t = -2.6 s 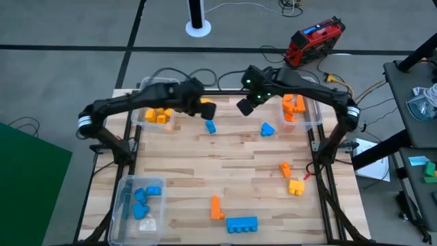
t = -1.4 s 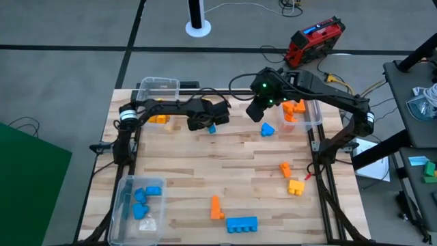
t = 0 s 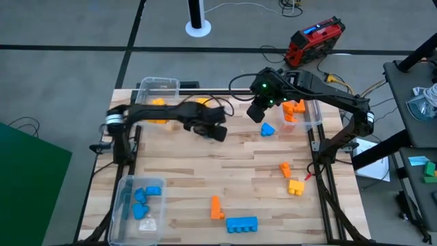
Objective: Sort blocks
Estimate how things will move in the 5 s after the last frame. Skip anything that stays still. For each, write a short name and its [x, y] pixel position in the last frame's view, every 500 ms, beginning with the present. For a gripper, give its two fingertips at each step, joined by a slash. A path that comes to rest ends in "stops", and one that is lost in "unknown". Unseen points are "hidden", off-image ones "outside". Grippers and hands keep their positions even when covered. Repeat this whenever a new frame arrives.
left gripper: [202, 135]/[208, 130] [156, 172]/[163, 167] [140, 195]/[149, 190] [144, 191]/[158, 181] [151, 182]/[171, 166] [160, 179]/[181, 161] [170, 176]/[190, 156] [173, 166]/[194, 148] [176, 158]/[198, 141] [178, 153]/[200, 137] [179, 152]/[200, 136]
right gripper: [262, 104]/[272, 111] [260, 104]/[271, 112] [255, 107]/[266, 115] [252, 122]/[264, 130] [251, 139]/[263, 148] [260, 143]/[273, 151] [269, 147]/[283, 154] [275, 153]/[289, 158] [280, 159]/[294, 162] [279, 164]/[292, 168] [275, 170]/[285, 172]

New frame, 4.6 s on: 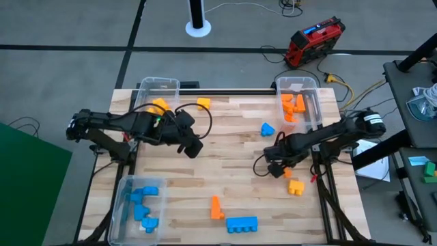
small orange block: [286, 170] [279, 176] hidden hidden hidden hidden hidden hidden hidden hidden hidden
left gripper: [179, 152]/[200, 136] [179, 152]/[200, 136] [179, 152]/[200, 136] [179, 152]/[200, 136] [180, 149]/[201, 134] [183, 136]/[203, 122] [191, 118]/[206, 105] [199, 105]/[212, 97] [204, 100]/[216, 96] [203, 102]/[215, 97] [203, 103]/[213, 99]
right gripper: [279, 165]/[292, 169] [274, 171]/[283, 172] [278, 143]/[288, 145] [282, 116]/[292, 118] [284, 96]/[294, 98] [279, 106]/[288, 112] [275, 119]/[284, 127] [279, 123]/[287, 131] stops

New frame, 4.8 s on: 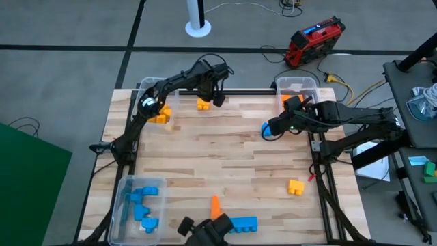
left gripper: [203, 103]/[214, 98] [203, 102]/[211, 99] [202, 103]/[209, 99] [182, 103]/[192, 96] [143, 103]/[155, 95] [127, 112]/[139, 99] stops
right gripper: [283, 123]/[289, 132] [283, 123]/[289, 132] [279, 117]/[286, 126] [262, 101]/[269, 111] [234, 89]/[239, 98] [214, 90]/[218, 99] [206, 97]/[210, 108] [203, 99]/[208, 110] [202, 100]/[208, 111] [203, 99]/[208, 107] [204, 94]/[208, 102]

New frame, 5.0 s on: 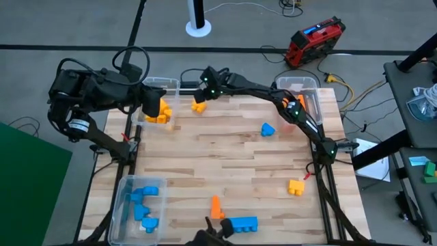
yellow block: [199, 106] [199, 106] [200, 108] [209, 116] [218, 124] [223, 130] stops
left gripper: [128, 113]/[141, 100] [128, 113]/[141, 100] [128, 113]/[141, 100] [128, 113]/[141, 100] [128, 114]/[141, 101] [131, 115]/[145, 103] [135, 118]/[151, 106] stops
right gripper: [204, 94]/[208, 102] [200, 98]/[204, 107] [198, 103]/[204, 112] [206, 110]/[213, 118] [214, 117]/[222, 123] [216, 118]/[226, 123] [215, 118]/[227, 122] [219, 124]/[232, 127] [216, 128]/[230, 130] stops

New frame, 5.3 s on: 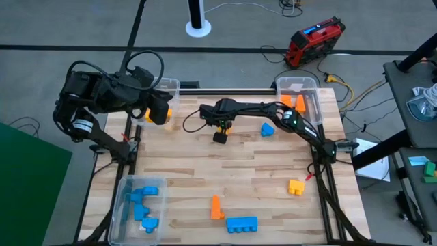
yellow block: [223, 130] [224, 129] [228, 128] [227, 146] [225, 160] [222, 159] [222, 160] [222, 160] [220, 159] [217, 157] [196, 122]
left gripper: [136, 118]/[152, 107] [142, 121]/[158, 109] [160, 126]/[174, 112] [189, 148]/[199, 133] [214, 166]/[219, 150] [218, 171]/[223, 150] [221, 174]/[226, 149] [224, 171]/[224, 152] [223, 169]/[222, 152] [218, 165]/[220, 150] [193, 128]/[196, 116]
right gripper: [218, 129]/[228, 131] [219, 128]/[229, 131] [227, 125]/[236, 130] [227, 141]/[234, 154] [226, 154]/[232, 173] [224, 153]/[230, 172] [224, 154]/[230, 173] [223, 154]/[230, 173] [222, 153]/[228, 172] [220, 151]/[229, 166] [240, 120]/[252, 130]

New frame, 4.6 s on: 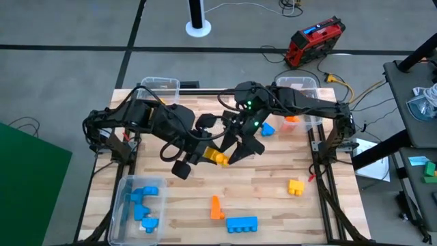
yellow block: [216, 156] [190, 113] [172, 109] [153, 105] [158, 105] stops
left gripper: [217, 164]/[219, 150] [186, 119]/[190, 107] [166, 113]/[174, 104] [145, 107]/[158, 100] [139, 112]/[151, 101] [151, 136]/[170, 121] [154, 149]/[178, 133] [153, 159]/[183, 141] stops
right gripper: [220, 151]/[229, 164] [244, 113]/[258, 122] [242, 111]/[256, 121] [240, 110]/[254, 120] [239, 113]/[252, 122] [245, 124]/[258, 132] [252, 124]/[264, 131] [258, 122]/[269, 128] [262, 125]/[274, 129] [261, 125]/[272, 130] [259, 126]/[268, 130]

